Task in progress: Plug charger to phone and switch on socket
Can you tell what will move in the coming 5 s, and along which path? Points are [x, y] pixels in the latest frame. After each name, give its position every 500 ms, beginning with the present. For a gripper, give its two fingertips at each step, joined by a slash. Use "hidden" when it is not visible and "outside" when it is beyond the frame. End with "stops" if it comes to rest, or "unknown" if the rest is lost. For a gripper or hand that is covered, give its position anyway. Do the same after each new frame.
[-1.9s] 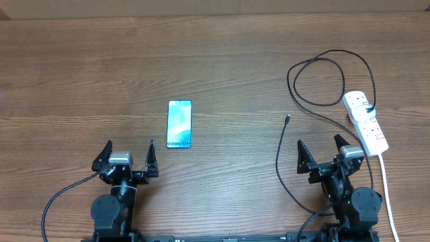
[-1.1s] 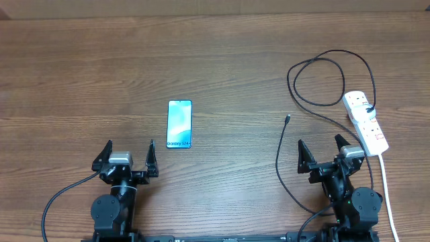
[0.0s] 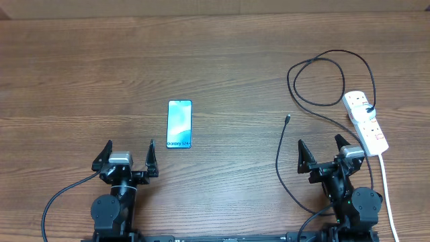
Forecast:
robot's left gripper: [113, 142]/[150, 142] [113, 142]/[150, 142] [113, 142]/[149, 142] [113, 142]/[149, 142] [112, 142]/[149, 142] [112, 142]/[149, 142] [112, 142]/[149, 142] [112, 143]/[149, 143] [110, 141]/[147, 141] [106, 128]/[144, 128] [125, 100]/[162, 102]

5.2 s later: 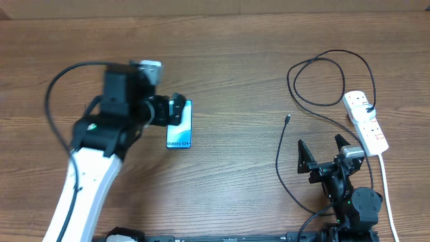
robot's left gripper: [147, 97]/[182, 101] [167, 113]/[199, 117] [163, 128]/[193, 127] [158, 123]/[188, 120] [162, 125]/[191, 125] [162, 132]/[191, 132] [165, 133]/[188, 133] [167, 133]/[190, 130] [167, 129]/[194, 125] [164, 125]/[192, 123] [166, 124]/[193, 123]

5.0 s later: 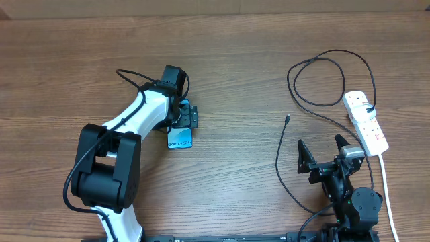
blue-screen smartphone: [179, 124] [179, 124] [179, 124] [179, 124] [179, 125] [179, 128] [180, 133] [180, 134] [180, 134] [184, 132] [191, 130]
robot's left gripper: [166, 124]/[193, 123] [166, 125]/[191, 124] [166, 127]/[191, 126] [169, 129]/[188, 128] [169, 129]/[188, 128] [170, 132]/[189, 131] [171, 136]/[190, 135] [172, 137]/[190, 136] [171, 136]/[190, 135] [176, 133]/[196, 130] [182, 132]/[201, 128]

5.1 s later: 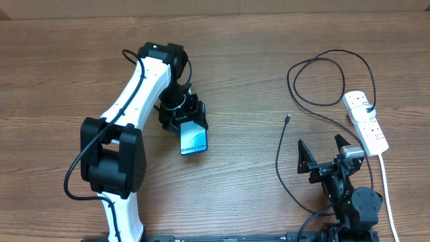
blue-screen smartphone: [192, 130] [189, 129] [190, 132] [192, 133] [194, 131] [196, 130] [196, 116] [197, 110] [199, 109] [203, 108] [206, 107]
robot's left gripper: [184, 133]/[203, 128] [181, 134]/[199, 126] [183, 137]/[201, 129] [184, 138]/[202, 129] [187, 137]/[204, 127] [188, 134]/[205, 125] [189, 121]/[205, 113] [190, 113]/[206, 104] [193, 113]/[208, 104] [198, 113]/[213, 103] [201, 112]/[215, 102]
robot's right gripper: [300, 142]/[335, 136] [300, 142]/[335, 136] [300, 142]/[335, 136] [300, 142]/[334, 136] [300, 142]/[335, 136] [300, 142]/[335, 136] [300, 142]/[335, 136] [299, 142]/[333, 136] [273, 168]/[289, 152] [265, 179]/[277, 161] [257, 161]/[278, 155]

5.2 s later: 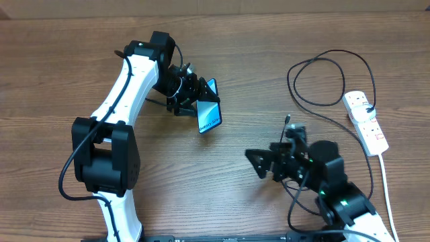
blue-screen smartphone: [208, 106] [209, 103] [210, 99] [210, 98] stops
robot's left gripper: [201, 111]/[215, 101] [202, 109]/[216, 99] [203, 105]/[217, 94] [203, 104]/[217, 93] stops
robot's right gripper: [245, 153]/[267, 144] [216, 142]/[235, 134] [221, 122]/[239, 120] [217, 116]/[235, 115] [214, 105]/[231, 106] [213, 106]/[229, 107] [205, 101]/[221, 102] [204, 99]/[216, 100] [204, 100]/[213, 101] stops

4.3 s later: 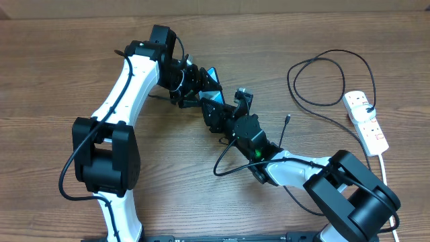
blue-screen smartphone: [211, 95] [211, 96] [210, 96] [209, 95] [201, 101] [199, 109] [200, 118] [199, 116] [198, 108] [187, 111] [183, 115]
robot's left gripper: [204, 102]/[218, 90] [204, 102]/[218, 90] [204, 102]/[218, 91] [202, 103]/[219, 89] [196, 105]/[218, 86] [146, 98]/[170, 78] [110, 100]/[141, 82] [82, 148]/[123, 133] [126, 148]/[149, 125] [150, 135]/[163, 108] [170, 129]/[180, 105]
robot's right gripper: [203, 101]/[211, 102] [205, 101]/[211, 102] [205, 101]/[210, 102] [204, 101]/[209, 102] [204, 103]/[205, 103] [210, 106]/[210, 106] [212, 119]/[212, 119] [210, 126]/[210, 126] [209, 111]/[209, 111] [191, 124]/[191, 124] [192, 119]/[192, 119]

